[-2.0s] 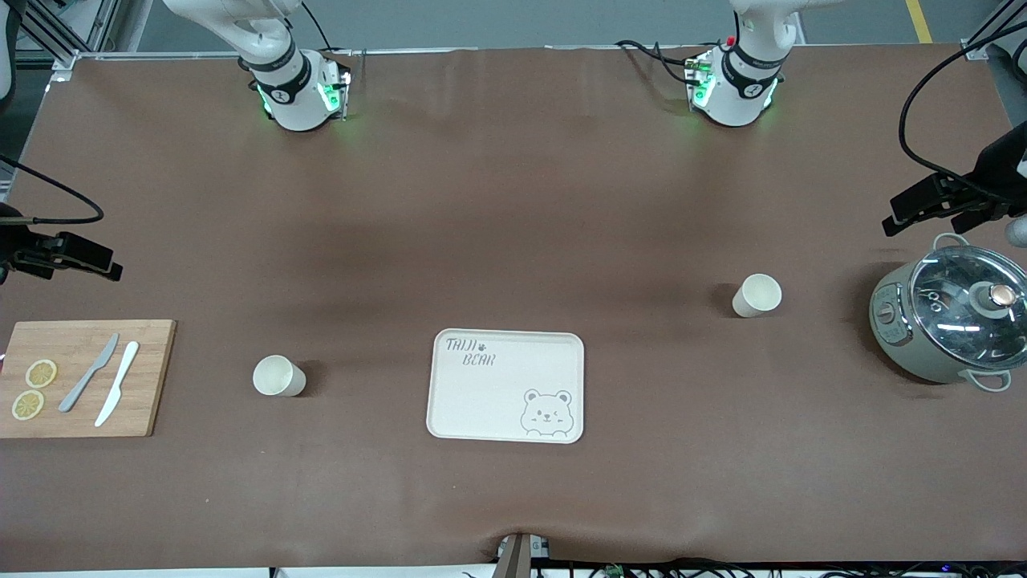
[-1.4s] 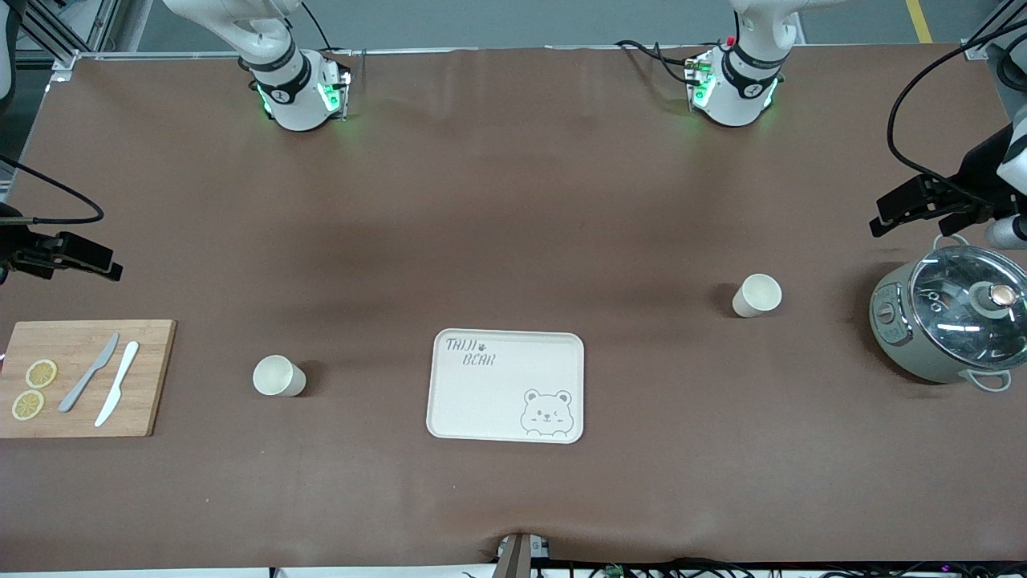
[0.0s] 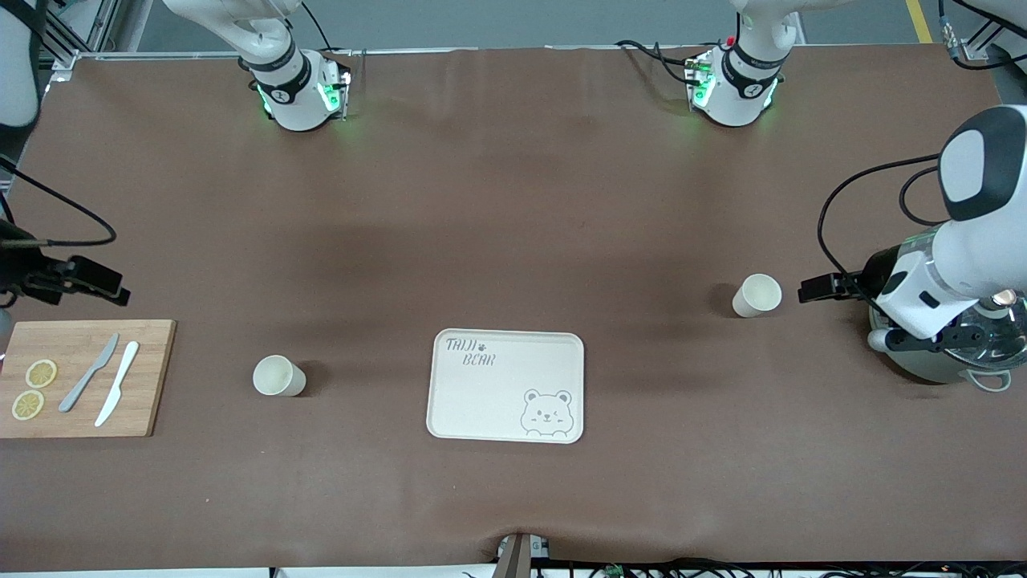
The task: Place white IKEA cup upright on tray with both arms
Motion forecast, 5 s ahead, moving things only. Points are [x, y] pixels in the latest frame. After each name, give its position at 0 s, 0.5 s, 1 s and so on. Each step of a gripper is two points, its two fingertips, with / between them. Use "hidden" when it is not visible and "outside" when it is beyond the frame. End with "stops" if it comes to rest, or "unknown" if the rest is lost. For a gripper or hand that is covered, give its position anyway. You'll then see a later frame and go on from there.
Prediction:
robot's left gripper: [802, 297]/[855, 294] [759, 314]/[810, 312] [732, 314]/[779, 313] [707, 302]/[752, 302] [711, 292]/[756, 293] [722, 291]/[749, 293] [736, 292]/[738, 292] [739, 300]/[741, 300] [742, 319]/[743, 320] [701, 340]/[702, 340] [675, 348]/[676, 349]
robot's right gripper: [63, 298]/[125, 299] [138, 339]/[193, 338] [180, 347]/[231, 346] [199, 361]/[247, 359] [215, 379]/[261, 376] [219, 386]/[265, 382] [228, 383]/[273, 378] [235, 377]/[279, 368] [242, 376]/[285, 367] [249, 376]/[290, 368] [262, 377]/[275, 373]

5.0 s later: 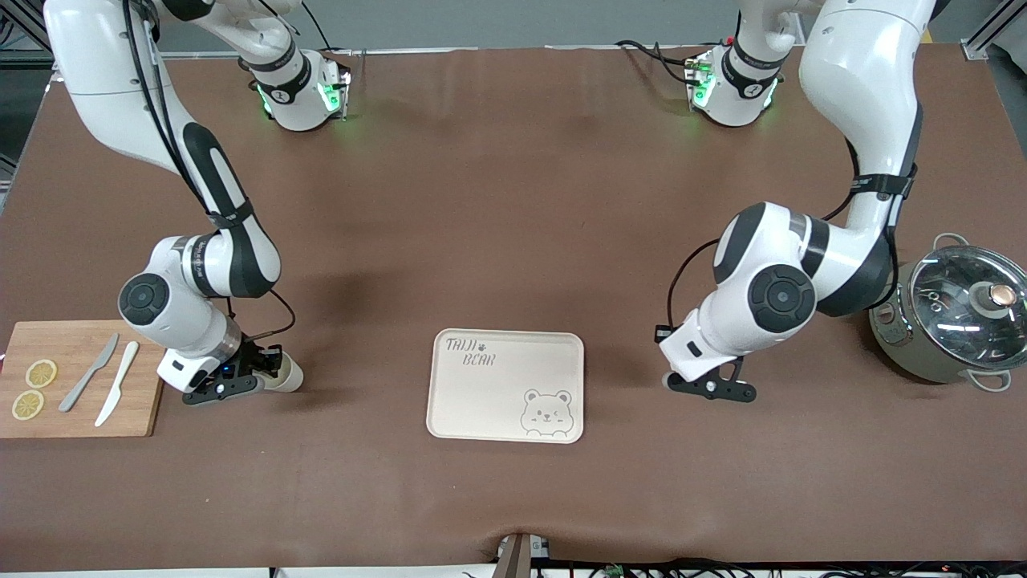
white cup: [278, 372] [279, 368] [277, 369] [274, 370] [275, 371] [279, 372] [316, 372] [355, 373] [389, 375] [422, 377] [449, 379]
robot's left gripper: [676, 348]/[678, 349] [620, 349]/[622, 349] [579, 350]/[581, 351] [546, 340]/[548, 341] [544, 349]/[547, 350] [530, 349]/[565, 356] [527, 357]/[575, 365] [586, 371]/[638, 374] [719, 360]/[779, 361] [796, 341]/[858, 339] [871, 317]/[933, 310]
robot's right gripper: [261, 377]/[276, 373] [268, 375]/[269, 375] [268, 375]/[269, 375] [267, 375]/[268, 375] [258, 378]/[259, 378] [266, 378]/[267, 377] [299, 377]/[301, 377] [351, 369]/[352, 369] [393, 367]/[394, 367] [421, 376]/[422, 376] [438, 380]/[439, 381]

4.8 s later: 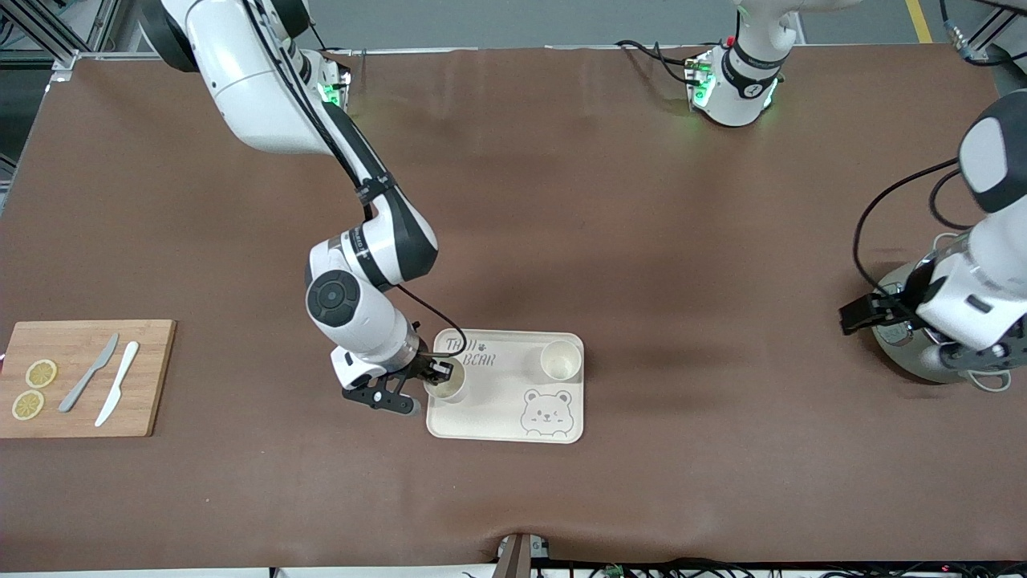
white cup: [444, 379] [457, 379] [459, 382] [460, 384] stops
robot's left gripper: [847, 329]/[909, 324] [870, 276]/[931, 270] [853, 214]/[917, 211] [827, 203]/[893, 203] [829, 201]/[895, 204] [829, 200]/[896, 203] [829, 199]/[896, 202] [831, 198]/[898, 201] stops
robot's right gripper: [435, 379]/[436, 379] [447, 381]/[449, 382] [449, 384]/[450, 384] [451, 385]/[453, 385] [446, 385]/[458, 388] [427, 383]/[467, 390] [416, 375]/[459, 382] [360, 341]/[410, 350] [268, 320]/[323, 326] [187, 310]/[244, 316] [131, 314]/[188, 318]

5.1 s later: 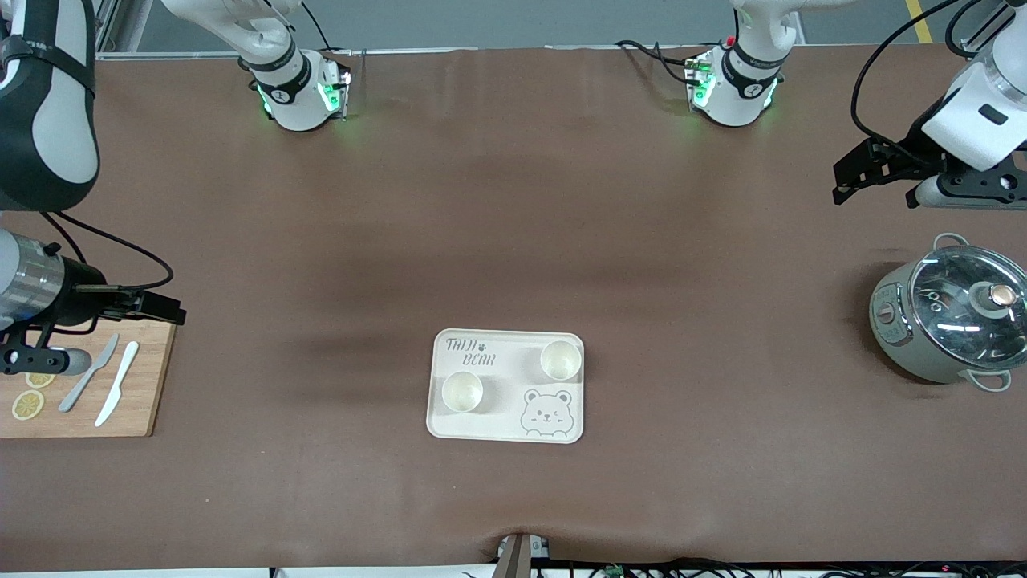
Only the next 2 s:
robot's right gripper: [126, 315]/[183, 318] [97, 315]/[155, 318] stops

